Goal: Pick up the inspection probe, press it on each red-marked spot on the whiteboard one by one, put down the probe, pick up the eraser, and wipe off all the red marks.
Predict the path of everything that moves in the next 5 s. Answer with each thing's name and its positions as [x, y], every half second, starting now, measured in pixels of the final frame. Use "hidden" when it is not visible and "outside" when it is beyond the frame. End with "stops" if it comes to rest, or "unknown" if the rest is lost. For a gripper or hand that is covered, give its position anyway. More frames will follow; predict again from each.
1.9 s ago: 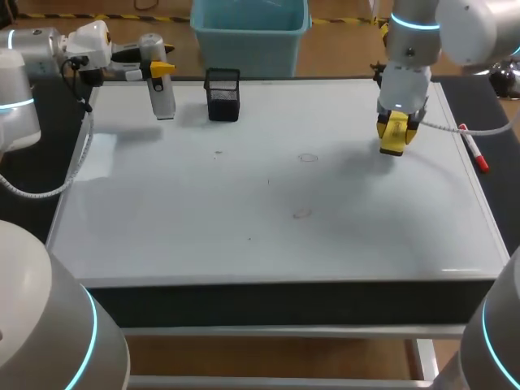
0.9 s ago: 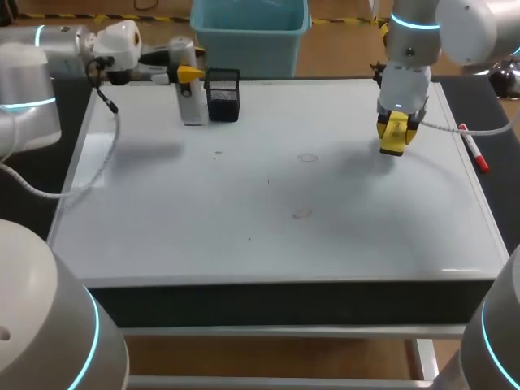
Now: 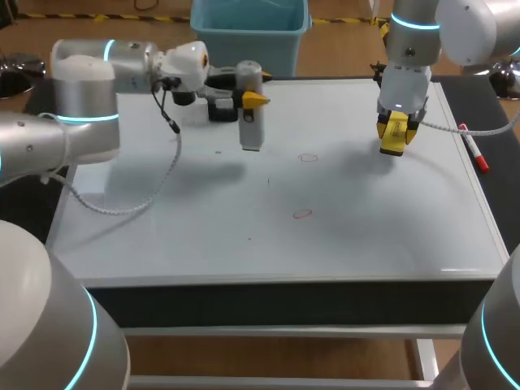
grey inspection probe: [250, 106] [282, 112] [293, 114] [304, 117] [310, 119] [311, 120] [310, 120] [310, 120] [305, 112] [257, 103] [212, 98]
robot's left gripper: [265, 87] [297, 93] [315, 98] [323, 99] [324, 101] [327, 103] [326, 103] [326, 103] [321, 95] [275, 80] [222, 80]

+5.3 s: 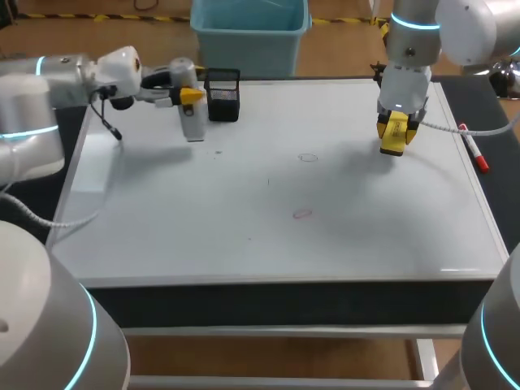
yellow whiteboard eraser: [395, 133] [392, 132] [357, 135] [322, 141] [298, 147] [302, 149] [318, 148] [343, 139] [366, 131] [379, 124] [379, 124]
robot's right gripper: [396, 136] [396, 136] [356, 134] [315, 145] [297, 148] [300, 152] [318, 152] [341, 148] [370, 132] [380, 126] [380, 126]

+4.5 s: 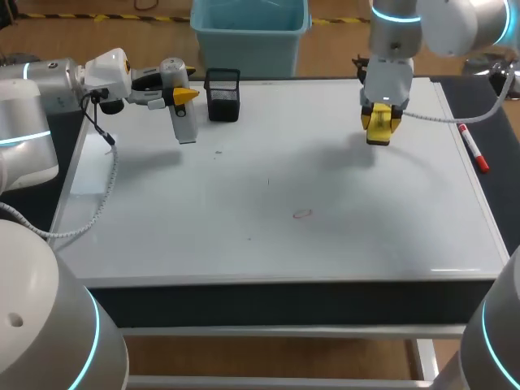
grey inspection probe: [179, 101] [179, 101] [190, 111] [210, 127] [247, 148] [278, 159] [298, 172] [303, 178] [304, 178] [304, 175] [304, 171]
robot's left gripper: [189, 80] [189, 80] [189, 80] [218, 103] [260, 130] [296, 141] [316, 156] [321, 162] [321, 163] [323, 163] [320, 156]

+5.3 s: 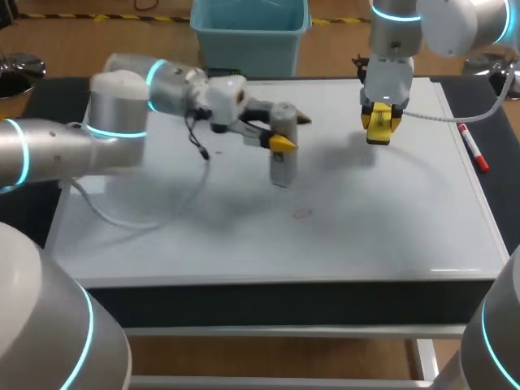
grey inspection probe: [284, 145] [231, 125] [192, 113] [178, 112] stops
yellow whiteboard eraser: [379, 124] [379, 124] [379, 124] [379, 124] [379, 124] [355, 144] [322, 177] [300, 190] [290, 195] [288, 204] [295, 205]
robot's left gripper: [298, 130] [241, 104] [202, 94] [188, 92] stops
robot's right gripper: [380, 126] [380, 126] [380, 126] [380, 126] [380, 126] [358, 138] [320, 179] [301, 191] [292, 197] [290, 205] [295, 207]

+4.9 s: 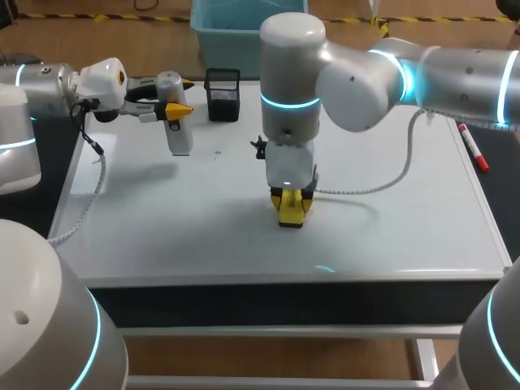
yellow whiteboard eraser: [292, 206] [308, 204] [323, 196] [319, 189] [298, 201] [288, 212] [297, 216] [315, 217] [327, 214] [318, 208] [300, 212]
robot's right gripper: [293, 207] [310, 206] [326, 201] [327, 185] [295, 204] [286, 214] [296, 219] [316, 219] [330, 217] [324, 206] [299, 212]

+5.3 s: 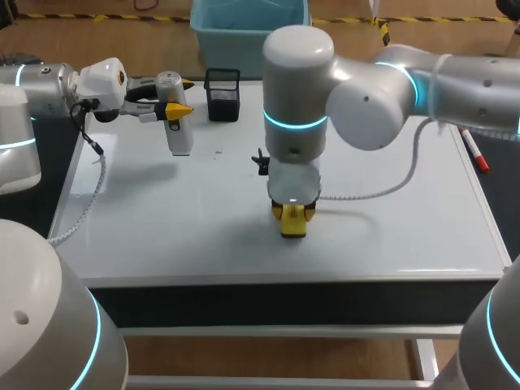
yellow whiteboard eraser: [293, 215] [307, 217] [321, 216] [335, 206] [349, 196] [349, 184] [351, 168] [343, 140] [334, 126] [325, 115] [327, 114]
robot's right gripper: [294, 216] [304, 221] [324, 220] [337, 219] [350, 197] [350, 188] [353, 168] [343, 138] [332, 120] [326, 115] [328, 114]

